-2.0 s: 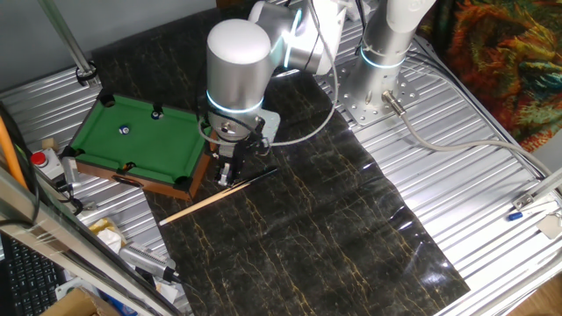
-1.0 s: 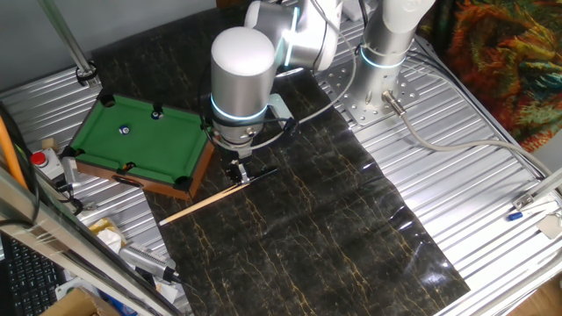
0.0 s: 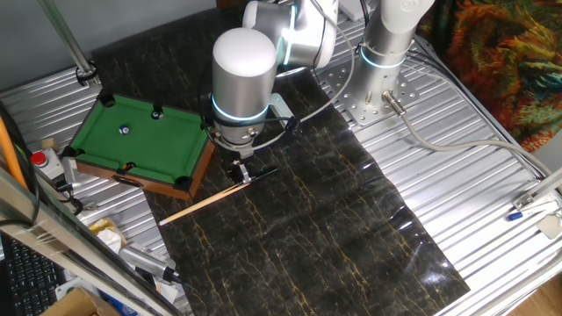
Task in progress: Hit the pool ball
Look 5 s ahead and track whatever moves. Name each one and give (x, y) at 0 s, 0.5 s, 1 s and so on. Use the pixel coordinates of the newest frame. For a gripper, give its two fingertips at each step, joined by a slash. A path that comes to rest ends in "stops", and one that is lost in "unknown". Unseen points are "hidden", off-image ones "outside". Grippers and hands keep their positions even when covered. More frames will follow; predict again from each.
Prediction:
gripper: (234, 181)/(234, 181) (233, 182)/(236, 189) (233, 185)/(237, 191) (233, 185)/(237, 191) (234, 185)/(237, 191) (234, 185)/(237, 191) (235, 184)/(238, 190) (234, 185)/(238, 191) (227, 186)/(230, 192) (222, 187)/(225, 193) (222, 187)/(225, 194)

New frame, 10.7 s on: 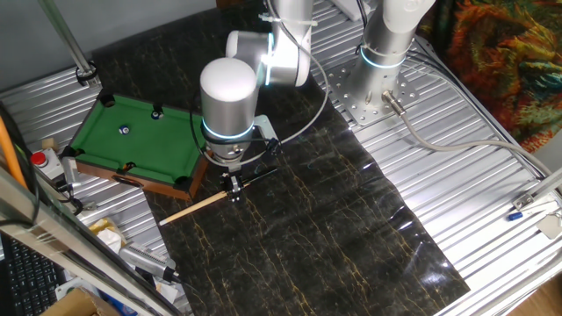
wooden cue stick with black handle: (220, 196) (220, 196) (220, 197) (219, 196) (219, 191) (216, 192) (214, 193) (211, 189) (206, 181) (199, 176) (189, 172)
gripper: (227, 186)/(232, 198) (228, 187)/(233, 200) (230, 190)/(232, 196) (229, 191)/(230, 195) (229, 189)/(230, 193) (226, 193)/(227, 198) (225, 189)/(226, 193) (223, 186)/(223, 191) (216, 182)/(214, 187) (210, 172)/(207, 176) (199, 171)/(195, 174)

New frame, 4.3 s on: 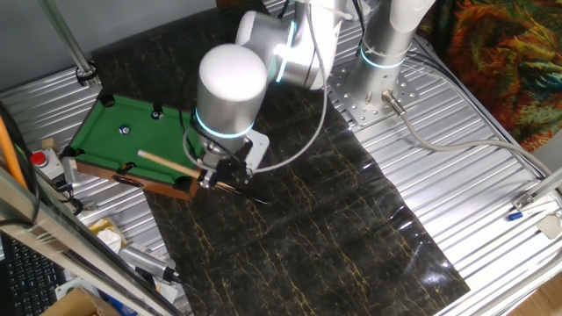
wooden cue stick with black handle: (203, 177) (193, 174) (183, 170) (174, 168) (169, 171) (165, 175) (161, 175) (156, 175) (153, 176) (151, 177) (150, 172)
gripper: (213, 176)/(210, 180) (205, 169)/(201, 173) (191, 171)/(187, 174) (182, 174)/(177, 176) (174, 178)/(170, 181) (173, 180)/(168, 182) (170, 183)/(165, 185) (166, 183)/(161, 185) (161, 180)/(156, 182) (158, 182)/(153, 184) (157, 178)/(151, 180)

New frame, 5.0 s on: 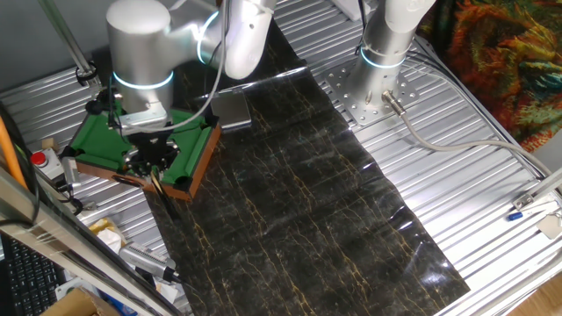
wooden cue stick with black handle: (150, 172) (143, 169) (146, 159) (145, 163) (144, 168) (144, 172) (143, 176) (141, 177) (142, 177) (146, 172) (151, 166)
blue and white pool ball: hidden hidden (122, 129) (112, 135) (102, 142) (93, 147) stops
gripper: (157, 178)/(151, 180) (151, 177)/(146, 179) (154, 168)/(149, 169) (153, 173)/(147, 174) (152, 174)/(146, 176) (152, 181)/(146, 182) (152, 184)/(146, 185) (151, 183)/(146, 185) (151, 183)/(147, 185) (154, 177)/(150, 181) (163, 165)/(161, 170)

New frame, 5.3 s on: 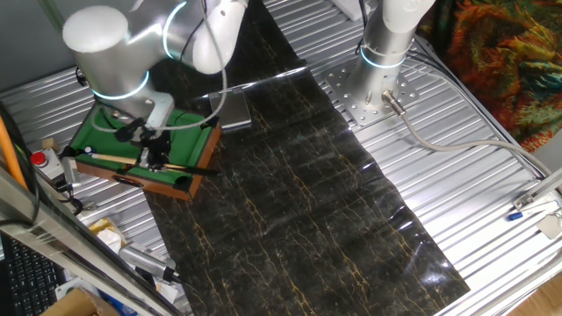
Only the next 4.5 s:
wooden cue stick with black handle: (155, 164) (161, 157) (167, 149) stops
gripper: (168, 163)/(166, 167) (174, 152)/(173, 156) (178, 147)/(178, 152) stops

